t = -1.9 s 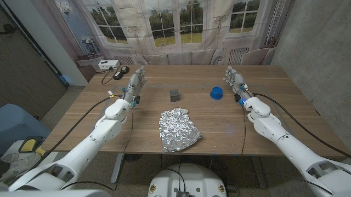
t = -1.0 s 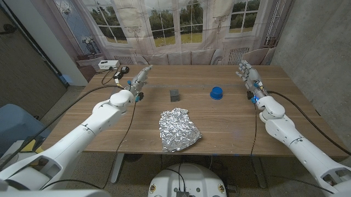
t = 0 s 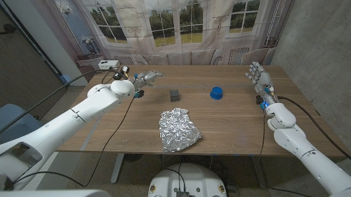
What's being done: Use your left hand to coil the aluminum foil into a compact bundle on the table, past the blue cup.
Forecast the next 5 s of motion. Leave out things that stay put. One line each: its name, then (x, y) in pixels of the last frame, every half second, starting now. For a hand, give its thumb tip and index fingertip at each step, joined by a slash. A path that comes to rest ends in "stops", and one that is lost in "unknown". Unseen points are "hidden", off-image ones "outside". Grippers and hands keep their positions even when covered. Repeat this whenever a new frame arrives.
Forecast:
left robot hand: (153, 86)/(165, 76) (155, 89)/(169, 80) (159, 92)/(174, 86) (161, 94)/(176, 90) (163, 95)/(178, 94) (165, 96)/(179, 97) (167, 97)/(180, 101) (170, 99)/(180, 104) (173, 101)/(180, 107) (175, 103)/(180, 109) (177, 105)/(180, 110)
right robot hand: (246, 74)/(252, 63) (248, 75)/(256, 63) (251, 77)/(259, 66) (252, 77)/(261, 67) (254, 78)/(262, 67) (255, 79)/(264, 68) (256, 80)/(264, 69) (256, 80)/(265, 70) (257, 81)/(266, 71) stops

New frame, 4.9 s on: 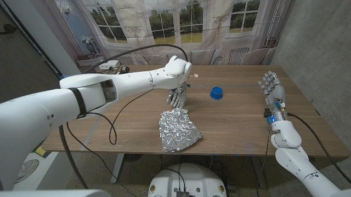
aluminum foil sheet: (178, 130) (178, 132) (178, 132) (180, 129) (183, 121) (182, 112) (180, 104) (177, 98) (174, 92) (172, 88) (170, 85)
left robot hand: (177, 105)/(180, 110) (178, 107)/(179, 112) (179, 107)/(178, 111) (179, 104)/(177, 107) (179, 96)/(177, 98) (177, 87)/(175, 89) (174, 80)/(172, 81) (170, 74)/(167, 75) (168, 70)/(164, 70) (170, 72)/(165, 70) (172, 74)/(166, 71)

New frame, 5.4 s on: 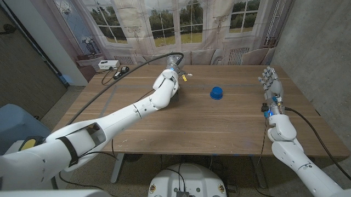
aluminum foil sheet: (169, 82) (169, 84) (168, 86) (168, 88) (167, 88) (168, 89) (169, 91) (169, 89) (170, 91) (170, 93) (168, 94)
left robot hand: (173, 76)/(167, 71) (172, 78)/(165, 71) (172, 79)/(163, 71) (170, 83)/(162, 74) (170, 88)/(164, 80) (172, 91)/(166, 84) (175, 92)/(168, 85) (175, 91)/(167, 84) (175, 93)/(167, 87) stops
right robot hand: (259, 78)/(267, 68) (260, 78)/(268, 68) (261, 78)/(269, 67) (262, 78)/(271, 68) (264, 80)/(273, 69) (265, 81)/(274, 71) (266, 83)/(275, 73) (266, 84)/(276, 74) stops

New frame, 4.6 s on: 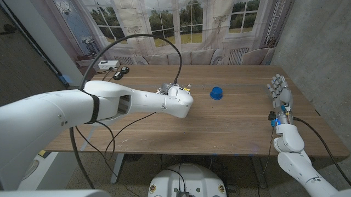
left robot hand: (175, 94)/(167, 90) (175, 92)/(166, 87) (179, 91)/(170, 82) (181, 91)/(173, 81) (183, 93)/(176, 82) (185, 95)/(178, 82) (188, 95)/(181, 82) (190, 90)/(182, 77) (186, 84)/(179, 71) (180, 85)/(177, 72) (180, 90)/(177, 76)

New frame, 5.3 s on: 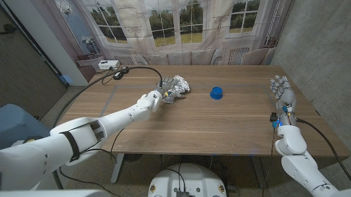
left robot hand: (185, 96)/(178, 80) (186, 97)/(180, 84) (184, 97)/(179, 86) (182, 96)/(179, 87) (183, 97)/(181, 86) (184, 97)/(183, 83) (185, 96)/(183, 81) (187, 92)/(181, 78) (188, 82)/(178, 72) (184, 78)/(174, 71) (177, 68)/(169, 64)

